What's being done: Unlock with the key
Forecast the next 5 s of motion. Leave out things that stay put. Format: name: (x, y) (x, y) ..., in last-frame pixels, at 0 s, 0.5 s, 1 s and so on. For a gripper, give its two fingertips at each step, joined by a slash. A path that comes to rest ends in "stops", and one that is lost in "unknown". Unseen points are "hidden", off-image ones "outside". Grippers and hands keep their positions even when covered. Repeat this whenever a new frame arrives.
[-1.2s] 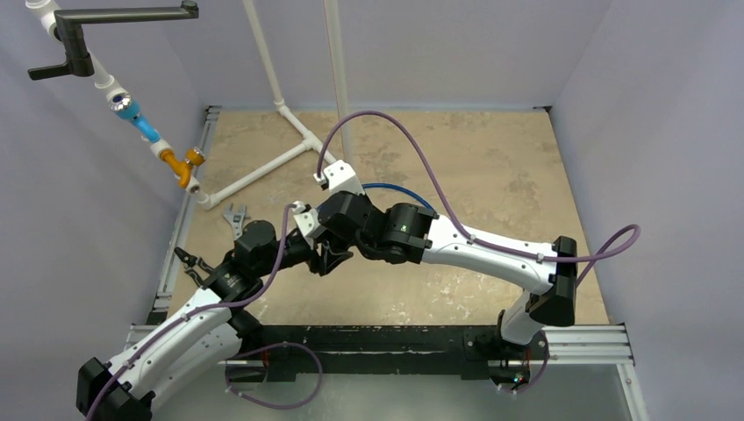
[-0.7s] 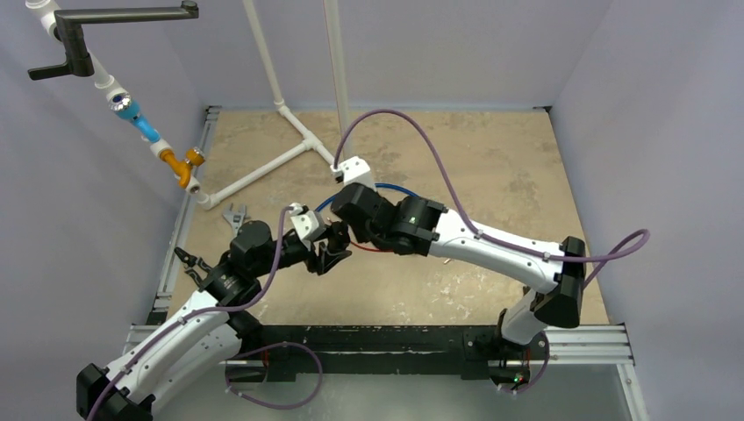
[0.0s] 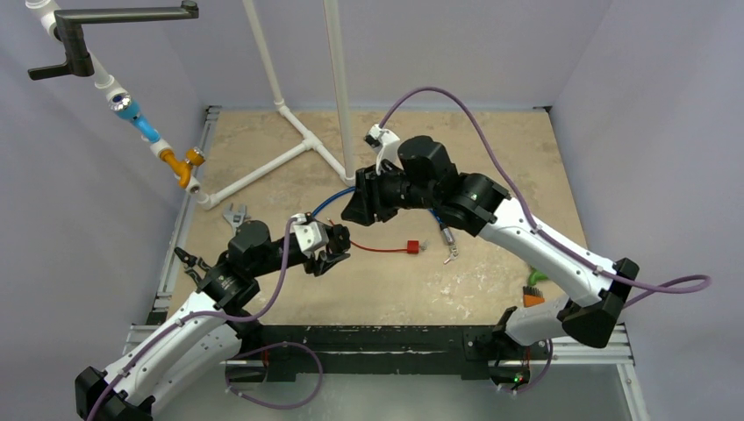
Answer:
black padlock: (337, 238) (337, 237) (334, 233) (329, 220) (332, 218) (335, 226) (335, 228) (340, 231) (348, 236) stops
robot's left gripper: (342, 234)/(349, 253) (342, 233)/(348, 251) (337, 225)/(343, 244) (331, 205)/(335, 223) (334, 201)/(340, 221) (340, 216)/(344, 237) (339, 218)/(343, 239) (330, 207)/(337, 242) (330, 213)/(335, 247) (333, 233)/(333, 247) (329, 224)/(330, 238)
robot's right gripper: (344, 215)/(354, 210) (343, 235)/(346, 234) (345, 231)/(345, 231) (342, 228)/(342, 228) (336, 209)/(352, 210) (340, 215)/(356, 208) (338, 230)/(341, 228) (352, 225)/(356, 223) (356, 236)/(360, 233) (354, 242)/(357, 239) (356, 235)/(359, 233)

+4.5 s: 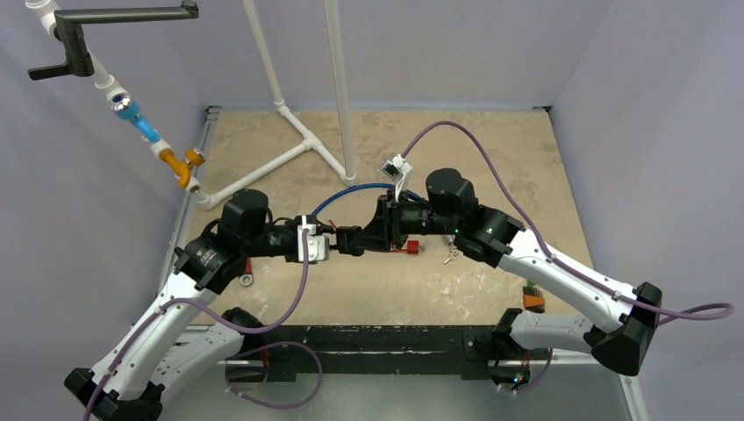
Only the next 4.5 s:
black padlock: (346, 241) (345, 236) (352, 228) (360, 243) (365, 279) stops
robot's left gripper: (332, 233)/(333, 247) (328, 223)/(330, 237) (324, 235)/(324, 237) (322, 245)/(322, 245) (315, 211)/(321, 228) (301, 202)/(319, 238) (277, 200)/(304, 227) (250, 211)/(280, 219) (251, 197)/(281, 203) (258, 203)/(287, 208)
robot's right gripper: (354, 243)/(357, 240) (356, 234)/(359, 232) (362, 221)/(366, 221) (364, 232)/(368, 232) (369, 282)/(373, 280) (365, 286)/(376, 280) (366, 250)/(389, 236) (461, 182)/(493, 191) (480, 188)/(511, 197) (479, 190)/(511, 198)

